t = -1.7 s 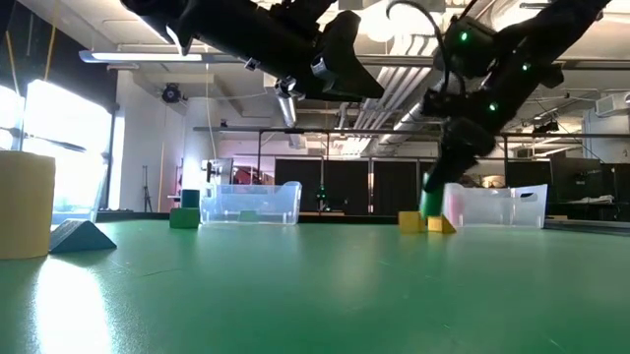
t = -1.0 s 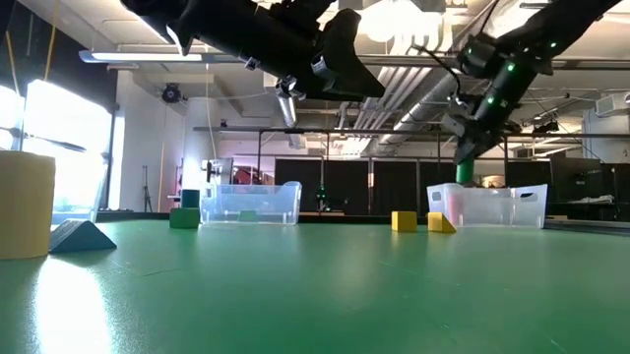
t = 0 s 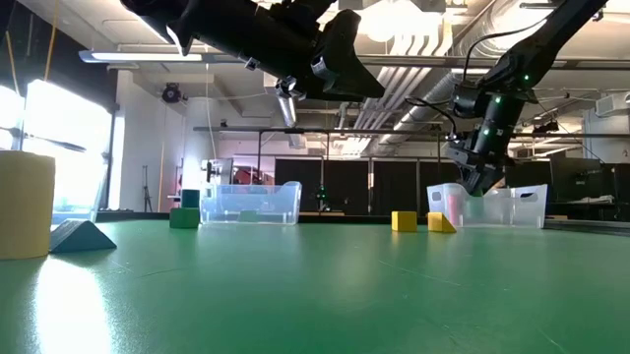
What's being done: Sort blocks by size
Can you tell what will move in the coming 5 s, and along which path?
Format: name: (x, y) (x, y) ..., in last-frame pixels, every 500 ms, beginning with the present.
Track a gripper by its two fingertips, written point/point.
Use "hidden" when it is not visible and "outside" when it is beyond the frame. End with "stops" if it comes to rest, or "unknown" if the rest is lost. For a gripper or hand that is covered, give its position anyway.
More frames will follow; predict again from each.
robot's right gripper: (463, 199)/(472, 200) (462, 197)/(473, 198) (468, 150)/(479, 153) (498, 118)/(502, 129) outside/(609, 101) outside outside outside outside outside outside

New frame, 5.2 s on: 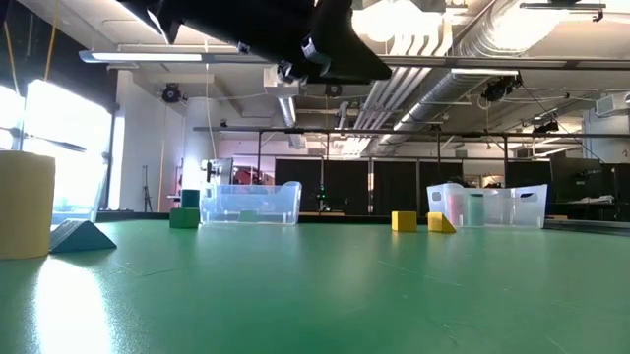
yellow cube block: hidden (500, 55) (495, 26) (491, 6) (489, 5) (488, 5) (432, 4) (270, 62) hidden hidden hidden
robot's left gripper: (373, 78)/(390, 74) (420, 32)/(439, 44) (460, 5)/(473, 30) outside outside/(515, 14) outside (430, 16)/(439, 26) (174, 97)/(179, 102) (8, 175)/(19, 178) (3, 176)/(21, 178) outside/(15, 214)
robot's right gripper: outside (509, 63)/(488, 84) outside/(486, 21) outside/(472, 16) outside/(473, 14) outside/(470, 34) (460, 80)/(444, 114) (460, 88)/(445, 118) (461, 88)/(445, 118) (461, 94)/(445, 123) (462, 94)/(445, 123)

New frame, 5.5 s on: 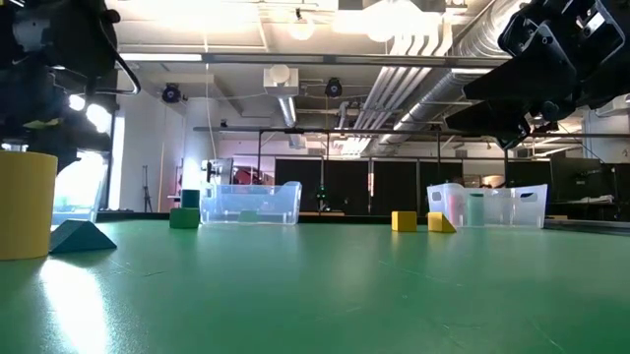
robot's left gripper: outside/(20, 221) (45, 151)/(68, 149) (201, 45)/(212, 32) (249, 72)/(264, 68) (235, 115)/(239, 106) (19, 171)/(9, 166) (65, 172)/(85, 167) (111, 192)/(135, 180) (75, 244)/(97, 231) (65, 246)/(88, 235) (48, 258)/(72, 252)

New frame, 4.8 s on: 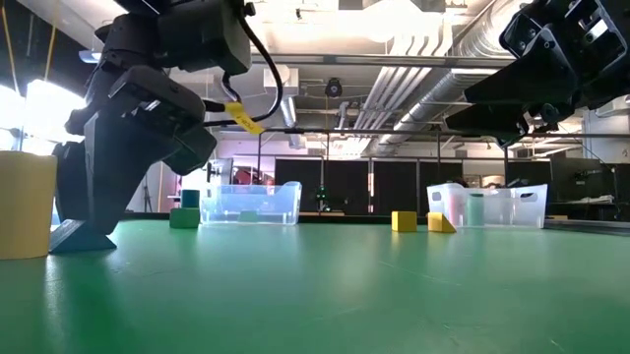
blue triangular block: (80, 237) (76, 237) (94, 223) (169, 184) (255, 154) (233, 195) (229, 213) stops
robot's left gripper: (53, 258)/(76, 251) (49, 257)/(67, 256) (76, 230)/(83, 234) (170, 196)/(179, 197) (265, 140)/(274, 140) (229, 194)/(237, 197) (222, 198)/(233, 202) (226, 178)/(238, 183) (261, 110)/(273, 114) (295, 121)/(310, 119) (279, 148)/(296, 145)

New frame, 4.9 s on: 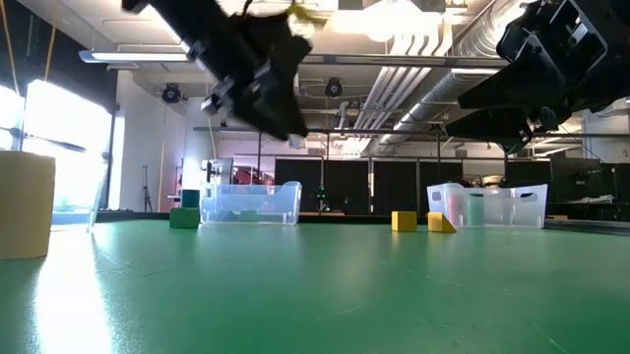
blue cylinder block: (190, 206) (190, 206) (190, 206) (190, 206) (190, 206) (190, 206) (190, 206) (201, 205) (290, 115) (384, 37) (415, 26)
robot's left gripper: (288, 140)/(305, 137) (266, 115)/(276, 100) (238, 116)/(250, 103) (214, 138)/(230, 132) (206, 166)/(225, 161) (185, 187)/(205, 186) (183, 201)/(201, 203) (201, 196)/(208, 196) (299, 84)/(302, 76) (375, 37)/(378, 25) (406, 22)/(409, 8)
robot's right gripper: (456, 104)/(445, 131) (450, 105)/(443, 133) (439, 97)/(442, 114) (463, 60)/(468, 79) (464, 95)/(469, 113) (464, 94)/(468, 113) (465, 95)/(468, 114) (465, 97)/(468, 115) (469, 81)/(462, 91) (444, 28)/(435, 41) (422, 31)/(429, 40)

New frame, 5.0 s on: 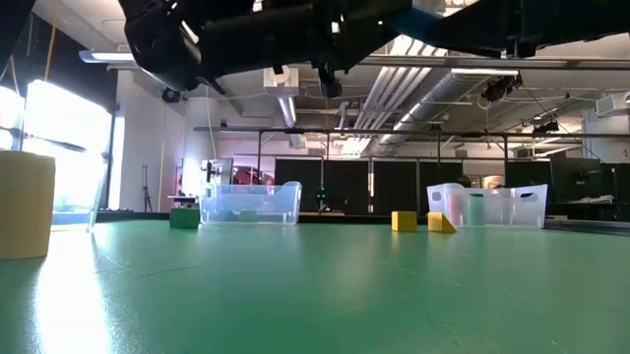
blue cylinder block: (415, 26) (415, 28) (444, 71) (474, 116) (493, 169) (502, 202) (502, 209) stops
robot's left gripper: (406, 22)/(409, 8) (407, 29)/(410, 14) (375, 92)/(385, 76) (357, 92)/(369, 80) (358, 90)/(369, 78) (358, 89)/(370, 76) (358, 89)/(370, 77) (358, 88)/(370, 75) (356, 87)/(368, 75) (359, 77)/(372, 65) (359, 78)/(372, 65)
robot's right gripper: (422, 31)/(429, 40) (422, 21)/(422, 28) (436, 47)/(440, 51) (477, 112)/(482, 112) (494, 174)/(499, 173) (498, 193)/(504, 192) (491, 190)/(497, 188) (457, 135)/(462, 135) (450, 96)/(450, 103) (483, 96)/(473, 102) (618, 122)/(584, 133)

